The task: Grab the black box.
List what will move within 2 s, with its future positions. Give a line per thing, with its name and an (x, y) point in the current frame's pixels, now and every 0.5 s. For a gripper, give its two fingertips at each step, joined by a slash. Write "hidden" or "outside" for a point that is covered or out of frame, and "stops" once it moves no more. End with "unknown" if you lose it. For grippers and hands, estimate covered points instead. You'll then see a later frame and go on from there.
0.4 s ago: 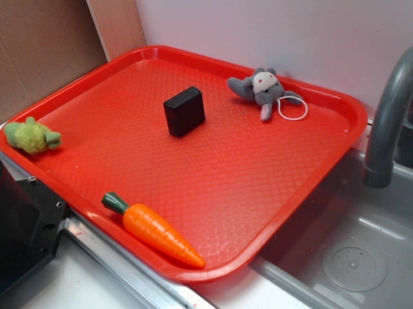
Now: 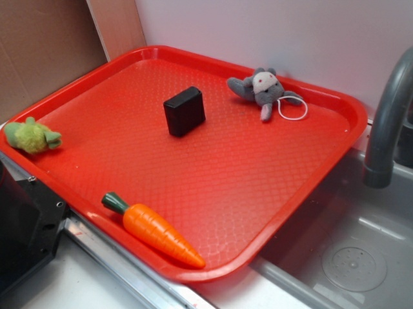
robot's right gripper: outside (65, 11)/(103, 14) (92, 41)/(127, 44) (125, 67)/(160, 71) (129, 75)/(165, 82)

